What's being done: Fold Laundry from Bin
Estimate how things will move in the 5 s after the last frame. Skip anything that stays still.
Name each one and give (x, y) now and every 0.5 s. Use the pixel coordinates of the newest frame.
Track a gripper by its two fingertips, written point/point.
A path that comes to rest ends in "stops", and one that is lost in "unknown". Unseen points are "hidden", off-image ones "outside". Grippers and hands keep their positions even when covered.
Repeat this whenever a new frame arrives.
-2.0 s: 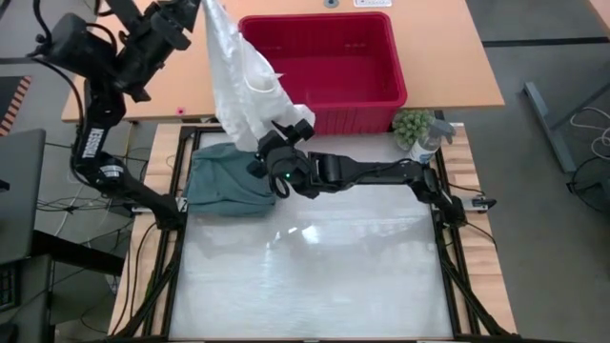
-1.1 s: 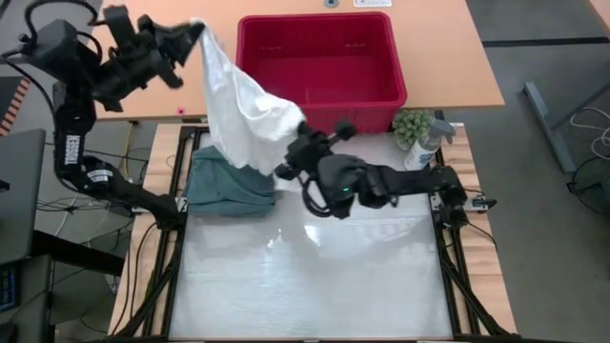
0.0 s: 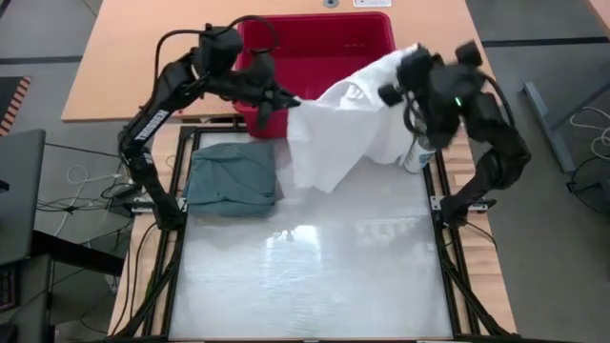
white lace shirt: (348, 122) (337, 159) (326, 195) (317, 222) (312, 232) (312, 232) (312, 232) (311, 232) (310, 240) (318, 255) (321, 258)
robot's left gripper: (300, 100)/(300, 101) (258, 153)/(258, 153) (250, 221)/(250, 221) (227, 256)/(227, 257) (218, 272)/(219, 283) (281, 257)/(285, 271) (294, 252)/(297, 266) (293, 255)/(295, 270) (284, 277)/(285, 292) (269, 295)/(272, 309) (235, 251)/(247, 253)
robot's right gripper: (418, 47)/(419, 47) (365, 150)/(366, 150) (331, 266)/(331, 266) (340, 284)/(339, 279) (372, 247)/(368, 232) (397, 206)/(397, 192) (387, 223)/(385, 211) (381, 221)/(378, 211) (391, 244)/(391, 243) (396, 313)/(396, 312) (392, 322)/(392, 316)

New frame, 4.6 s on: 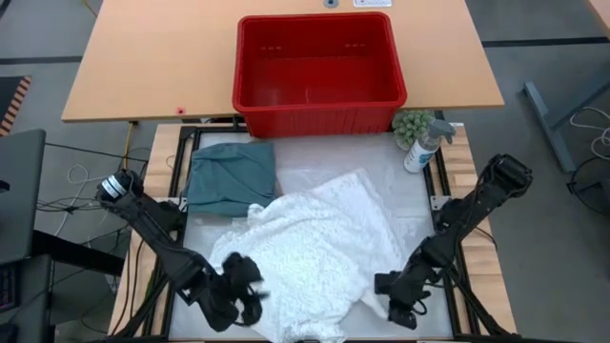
white lace shirt: (320, 258) (321, 259) (322, 259) (322, 259) (322, 259) (331, 258) (339, 257) (346, 256) (346, 256) (348, 256) (339, 252)
robot's left gripper: (266, 283)/(271, 296) (238, 259)/(249, 261) (244, 262)/(254, 264) (243, 264)/(253, 267) (243, 267)/(253, 271) (243, 266)/(253, 271) (245, 243)/(255, 247) (240, 238)/(250, 239) (250, 238)/(256, 238) (267, 244)/(267, 244) (275, 206)/(275, 206)
robot's right gripper: (390, 321)/(390, 319) (400, 319)/(400, 312) (361, 238)/(361, 232) (345, 180)/(343, 171) (343, 185)/(339, 174) (357, 181)/(357, 180) (394, 179)/(395, 178) (392, 180)/(392, 178) (389, 179)/(389, 178) stops

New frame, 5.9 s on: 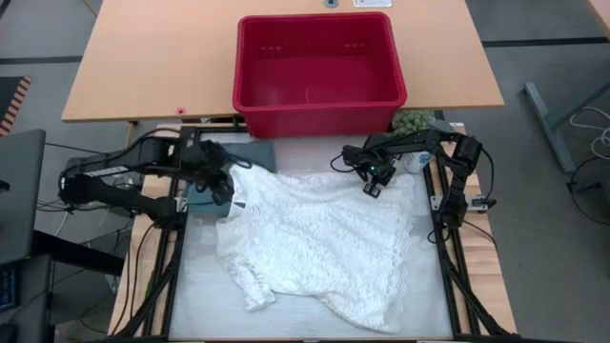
robot's left gripper: (229, 176)/(231, 179) (232, 223)/(238, 227) (229, 256)/(236, 259) (235, 267)/(241, 272) (240, 274)/(242, 282) (243, 278)/(243, 288) (241, 282)/(241, 292) (239, 274)/(237, 284) (245, 274)/(244, 283) (247, 285)/(247, 286) (237, 307)/(237, 307)
robot's right gripper: (385, 183)/(386, 181) (380, 182)/(381, 181) (388, 163)/(390, 160) (376, 169)/(384, 160) (376, 243)/(376, 230) (374, 310)/(372, 295) (375, 325)/(373, 310) (376, 326)/(375, 311) (383, 318)/(382, 306) (388, 310)/(388, 310) (401, 320)/(401, 319)

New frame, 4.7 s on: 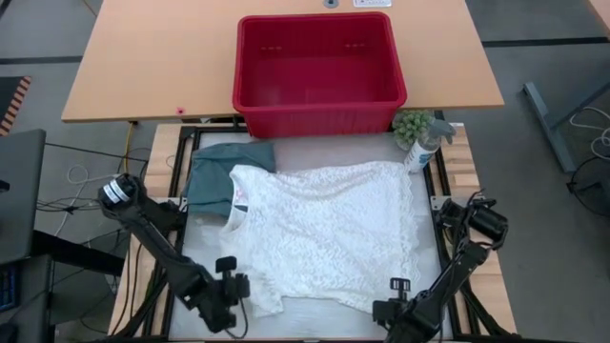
white lace shirt: (324, 236) (326, 251) (327, 246) (327, 240) (327, 233) (328, 228) stops
robot's left gripper: (244, 295)/(244, 295) (235, 314)/(235, 314) (238, 309)/(238, 309) (238, 268)/(238, 268) (240, 246)/(240, 246) (235, 236)/(235, 236) (244, 230)/(244, 230) (248, 231)/(248, 231) (254, 232)/(254, 232) (254, 232)/(254, 232) (249, 224)/(249, 224)
robot's right gripper: (391, 313)/(391, 311) (406, 327)/(406, 326) (409, 309)/(410, 308) (399, 288)/(400, 287) (381, 268)/(381, 268) (396, 260)/(396, 260) (413, 242)/(414, 242) (407, 231)/(408, 231) (408, 228)/(417, 223) (350, 244)/(354, 232) (319, 228)/(322, 216)

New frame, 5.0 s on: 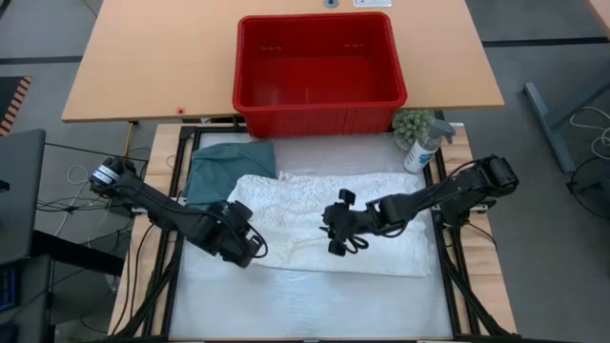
robot's left gripper: (249, 224)/(249, 224) (245, 224)/(245, 224) (248, 219)/(252, 224) (224, 211)/(233, 219) (212, 226)/(221, 230) (223, 237)/(231, 240) (236, 244)/(238, 244) (233, 258)/(233, 258) (226, 256)/(226, 256) (228, 254)/(228, 254) (225, 243)/(225, 243)
robot's right gripper: (319, 228)/(322, 216) (319, 230)/(322, 218) (319, 236)/(320, 224) (319, 237)/(321, 226) (326, 239)/(327, 227) (330, 240)/(332, 229) (327, 239)/(329, 228) (327, 239)/(329, 228) (328, 253)/(328, 241) (319, 252)/(318, 240) (308, 258)/(306, 246)

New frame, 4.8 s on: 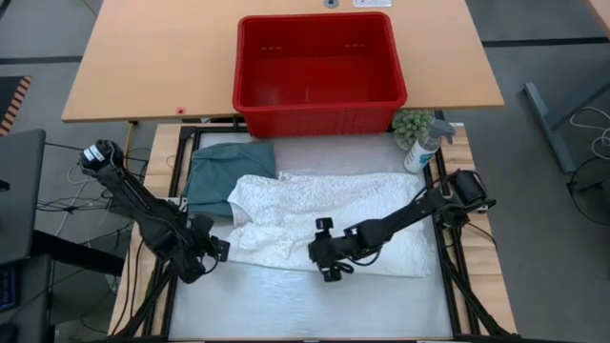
robot's right gripper: (310, 256)/(309, 244) (309, 254)/(308, 242) (296, 255)/(294, 243) (292, 259)/(287, 249) (291, 253)/(286, 243) (292, 255)/(286, 246) (285, 254)/(280, 246) (284, 253)/(281, 247) (283, 244)/(283, 244) (289, 234)/(289, 233) (295, 232)/(293, 228)

